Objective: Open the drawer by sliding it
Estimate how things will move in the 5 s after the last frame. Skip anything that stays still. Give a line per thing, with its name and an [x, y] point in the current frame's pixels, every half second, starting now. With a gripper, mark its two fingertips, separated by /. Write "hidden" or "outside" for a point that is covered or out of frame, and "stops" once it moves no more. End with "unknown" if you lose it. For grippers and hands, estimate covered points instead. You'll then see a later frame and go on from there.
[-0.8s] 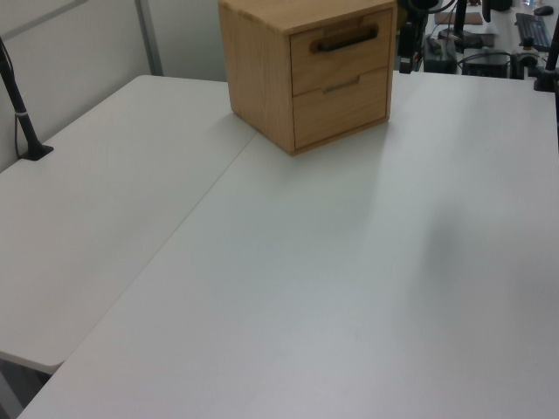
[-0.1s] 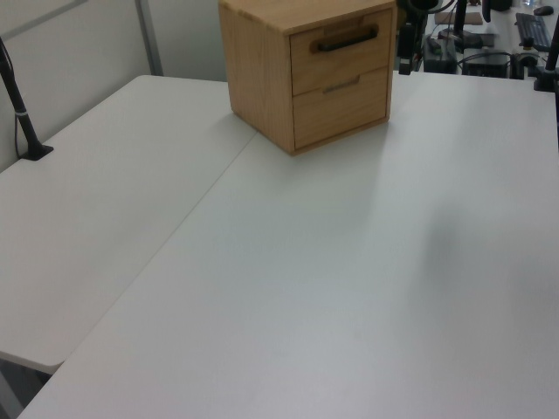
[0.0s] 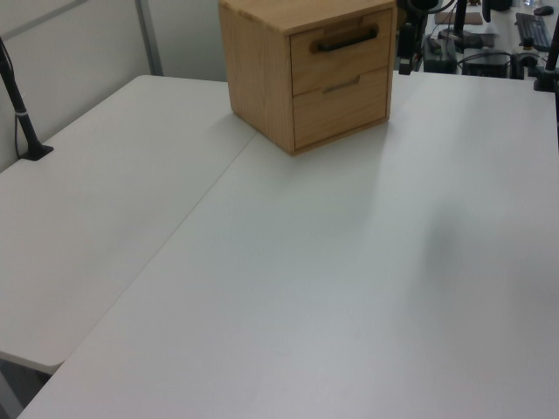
gripper: [414, 54]/[405, 74] [414, 54]/[405, 74] [415, 55]/[403, 75] [403, 54]/[373, 65] [383, 34]/[362, 28] [379, 30]/[360, 19] [376, 35]/[360, 23] [371, 41]/[356, 29] [367, 50]/[353, 39] [362, 45]/[355, 40] [371, 48]/[364, 44]

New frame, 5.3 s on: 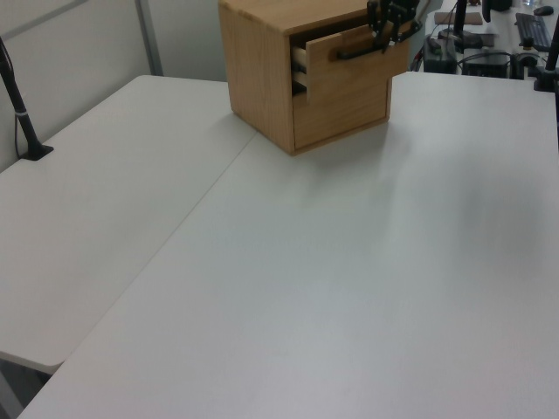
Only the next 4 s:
wooden drawer with black handle: [339, 51] [351, 57] [362, 63] [372, 68] stops
gripper: [382, 52]/[374, 48] [399, 58]/[390, 54] [417, 64]/[407, 62] [431, 70]/[419, 68] [442, 53]/[406, 44] [442, 34]/[401, 29] [427, 57]/[395, 65] [406, 66]/[389, 83] [405, 58]/[396, 76]

